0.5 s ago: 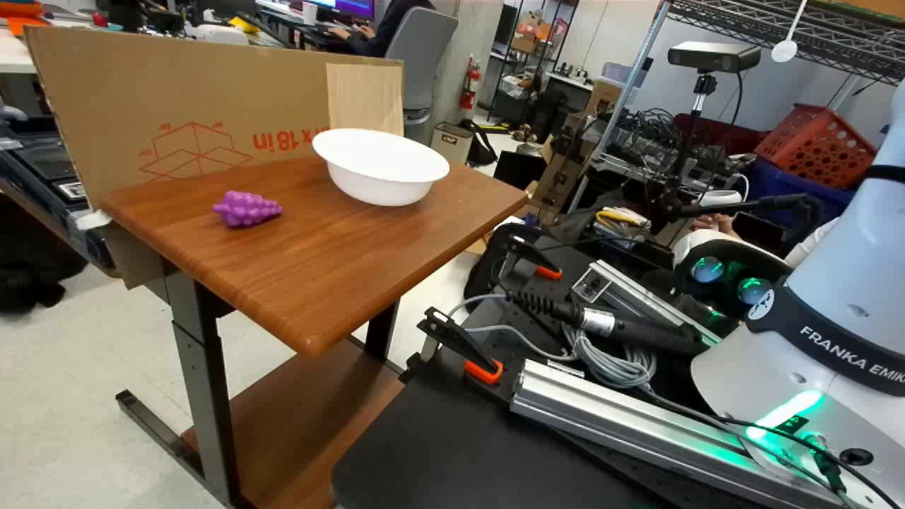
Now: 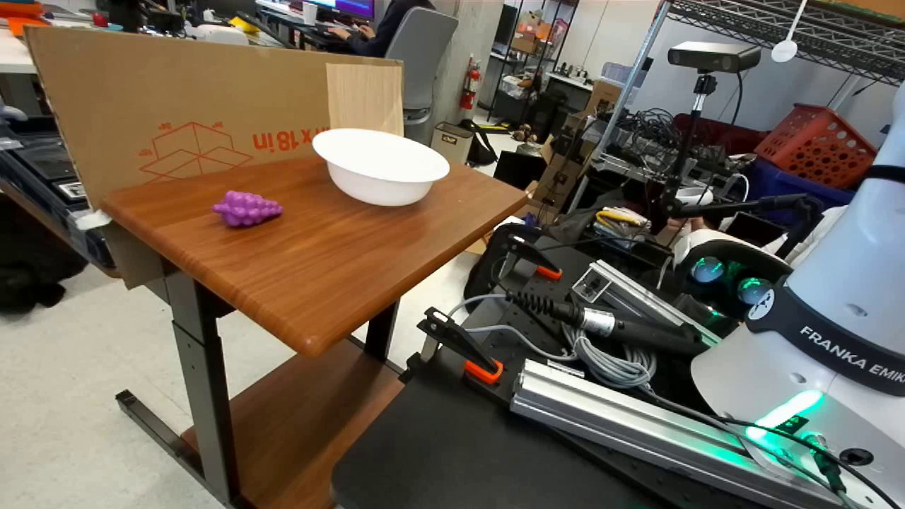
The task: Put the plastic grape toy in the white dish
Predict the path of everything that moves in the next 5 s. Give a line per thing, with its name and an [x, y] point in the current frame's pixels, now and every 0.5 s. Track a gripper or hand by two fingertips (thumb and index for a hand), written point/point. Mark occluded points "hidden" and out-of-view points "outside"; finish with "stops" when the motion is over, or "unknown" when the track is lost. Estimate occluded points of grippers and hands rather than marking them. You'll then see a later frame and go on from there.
robot gripper: outside outside outside outside outside outside outside outside [294, 103]/[272, 82] [288, 146]/[268, 124] [283, 155]/[263, 133]
human hand: [689, 208]/[674, 213] [686, 204]/[670, 209] [684, 200]/[666, 205] [677, 205]/[661, 211] [668, 216]/[656, 224] [641, 236]/[630, 244] [614, 255]/[602, 259] outside outside outside outside

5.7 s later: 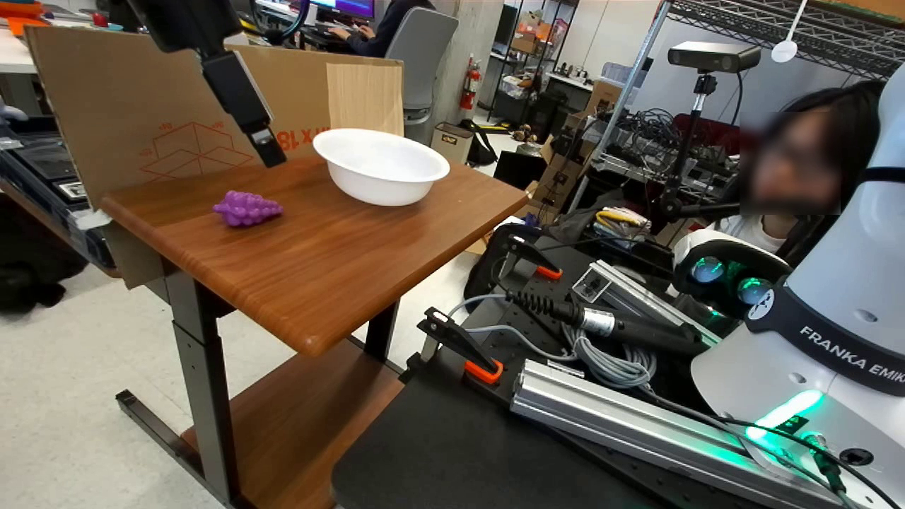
purple plastic grape toy: [247, 209] [247, 209] [247, 209] [247, 209] [245, 209] [232, 196] [246, 167] [329, 92] [390, 48] [384, 95] [369, 157]
robot gripper: [276, 164]/[256, 143] [280, 178]/[260, 156] [284, 193]/[263, 169] [292, 215]/[269, 190] [283, 229]/[263, 205] [275, 214]/[256, 194] [288, 183]/[272, 168] [361, 113]/[346, 103] [413, 72]/[399, 65] [403, 114]/[396, 106] [386, 160]/[392, 153]
human hand: outside outside outside outside outside outside [661, 222]/[649, 232] [649, 234]/[637, 241] [639, 242]/[628, 247] outside outside

